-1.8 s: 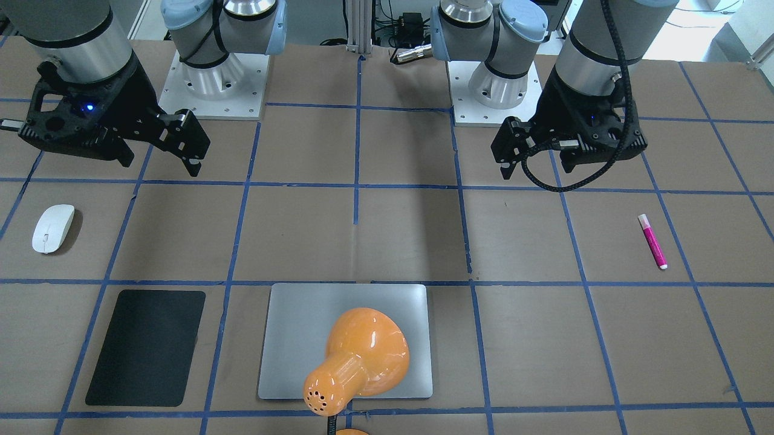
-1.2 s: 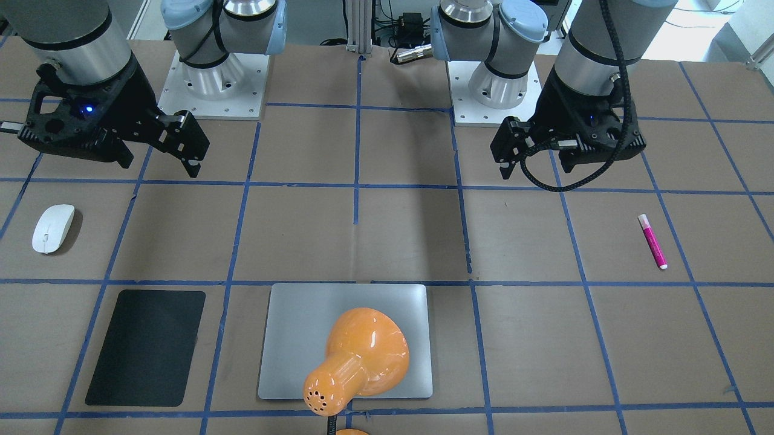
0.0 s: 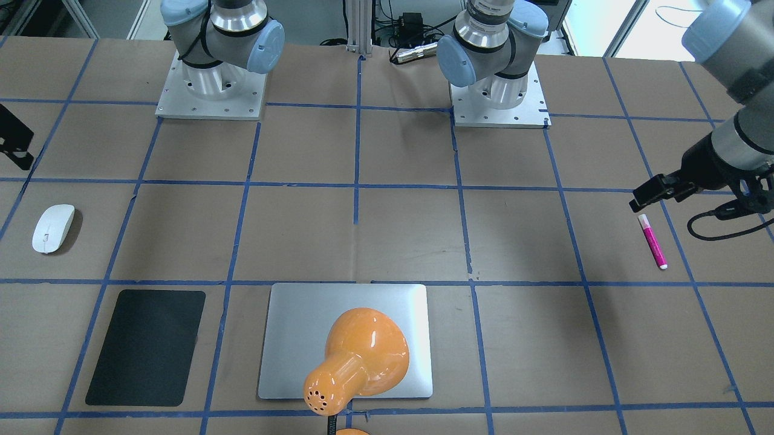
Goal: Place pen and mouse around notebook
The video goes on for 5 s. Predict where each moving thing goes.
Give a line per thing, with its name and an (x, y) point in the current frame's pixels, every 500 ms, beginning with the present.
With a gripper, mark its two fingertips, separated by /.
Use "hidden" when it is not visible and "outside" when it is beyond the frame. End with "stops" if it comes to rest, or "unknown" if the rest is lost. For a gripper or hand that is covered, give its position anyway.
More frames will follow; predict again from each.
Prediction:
white computer mouse: (53, 228) (53, 228) (53, 228) (53, 228) (53, 228) (53, 229) (51, 229) (49, 235) (59, 261) (89, 306) (118, 351)
pink pen: (653, 242) (653, 242) (653, 242) (653, 242) (654, 242) (653, 237) (647, 224) (606, 211) (527, 206) (448, 216) (368, 227)
robot's left gripper: (680, 211)/(643, 220) (687, 230)/(653, 237) (675, 235)/(644, 241) (664, 238)/(643, 242) (655, 242)/(645, 243) (657, 244)/(650, 245) (658, 233)/(651, 234) (613, 211)/(606, 214) (508, 201)/(502, 206) (418, 216)/(415, 223) (369, 225)/(368, 232)
robot's right gripper: (4, 163)/outside outside (7, 192)/outside (46, 222)/(2, 220) (70, 223)/(32, 220) (76, 224)/(40, 221) (73, 225)/(43, 222) (68, 226)/(40, 224) (91, 243)/(58, 244) (121, 283)/(88, 287) (145, 338)/(112, 338)

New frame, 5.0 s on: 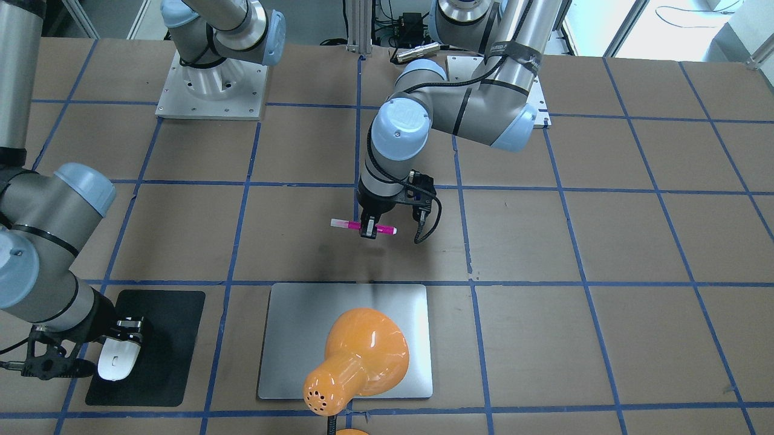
white computer mouse: (120, 353) (132, 349) (144, 346) stops
robot's left gripper: (367, 225)/(366, 232) (356, 222)/(354, 229) (356, 226)/(355, 232) (360, 214)/(353, 241) (404, 209)/(390, 245) (496, 187)/(465, 211) (532, 159)/(487, 168) (543, 154)/(493, 155) (546, 155)/(495, 155) (552, 154)/(499, 153) (564, 158)/(509, 158)
robot's right gripper: (146, 339)/(113, 339) (168, 338)/(136, 337) (170, 337)/(138, 336) (169, 336)/(132, 335) (166, 317)/(116, 315) (192, 245)/(135, 244) (204, 162)/(143, 160) (201, 157)/(136, 153) stops

